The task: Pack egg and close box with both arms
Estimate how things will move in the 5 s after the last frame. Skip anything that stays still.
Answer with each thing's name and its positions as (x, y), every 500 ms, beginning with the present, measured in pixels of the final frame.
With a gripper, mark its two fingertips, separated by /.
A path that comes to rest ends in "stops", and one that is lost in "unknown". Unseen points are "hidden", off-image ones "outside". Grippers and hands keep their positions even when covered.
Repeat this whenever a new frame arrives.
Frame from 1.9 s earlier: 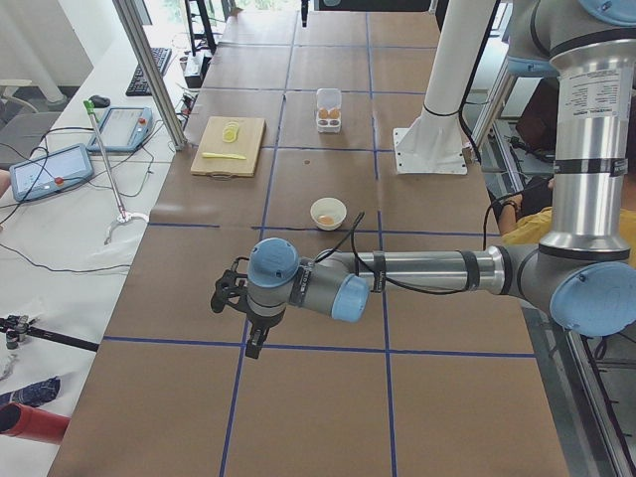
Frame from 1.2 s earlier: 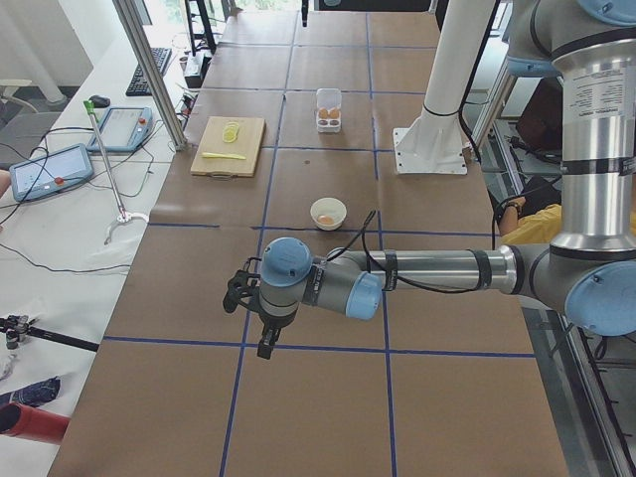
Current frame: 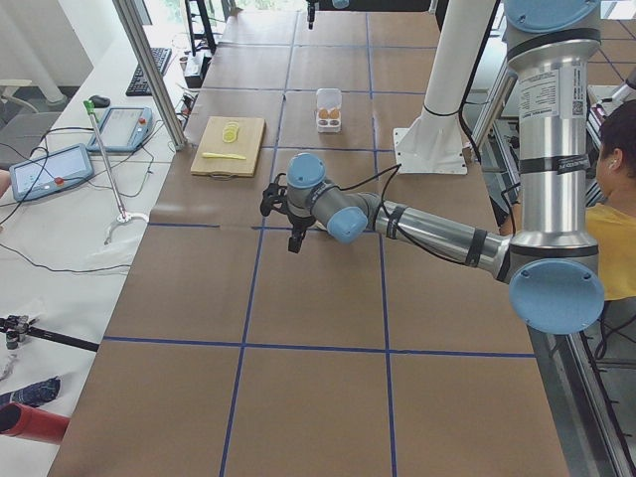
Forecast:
brown egg: hidden hidden (325, 220) (325, 220) (325, 220) (325, 220) (325, 220) (325, 219) (324, 218) (323, 216) (323, 204)
robot's left gripper: (296, 249)/(306, 223) (321, 227)/(323, 203) (332, 222)/(332, 202) (329, 212)/(329, 196) (329, 217)/(329, 202) (329, 220)/(330, 207) (328, 221)/(329, 209) (327, 223)/(329, 211) (327, 224)/(329, 213) (327, 223)/(328, 216) (325, 216)/(326, 208)

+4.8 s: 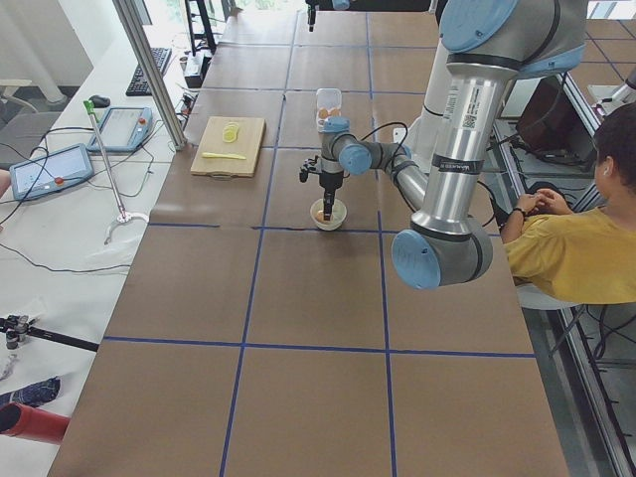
brown egg: (323, 216) (322, 188) (322, 160) (322, 136) (326, 122) (334, 118) (335, 116) (334, 119) (334, 120) (334, 120) hidden
robot's left gripper: (327, 220)/(328, 213) (322, 208)/(323, 200) (320, 174)/(322, 166) (327, 135)/(329, 127) (332, 123)/(335, 116) (338, 121)/(341, 113) (338, 117)/(341, 109) (337, 116)/(340, 108) (334, 119)/(341, 103) (328, 117)/(335, 100) (306, 129)/(315, 112)
robot's right gripper: (312, 32)/(311, 26) (312, 32)/(311, 26) (312, 32)/(310, 25) (311, 32)/(310, 25) (311, 32)/(309, 25) (310, 31)/(309, 25) (310, 31)/(308, 25) (310, 31)/(308, 25) (310, 31)/(308, 25) (309, 32)/(308, 26) (312, 46)/(313, 43)

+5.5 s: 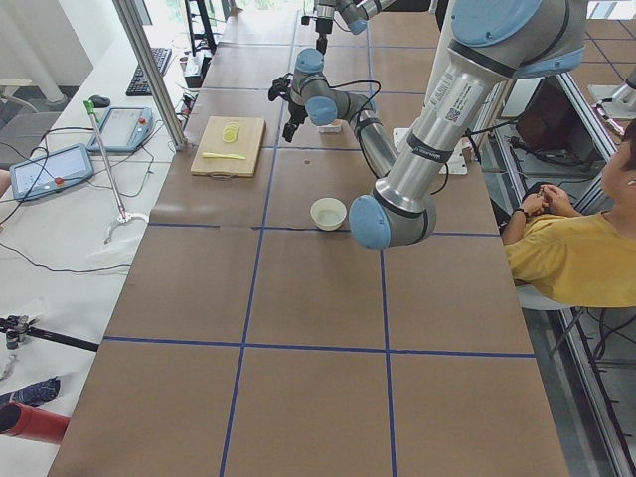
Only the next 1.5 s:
robot's left gripper: (289, 141)/(301, 125) (287, 146)/(299, 129) (284, 145)/(296, 128) (275, 157)/(289, 140)
robot's right gripper: (319, 66)/(322, 65) (323, 98)/(323, 98) (326, 123)/(329, 120) (318, 107)/(325, 102)

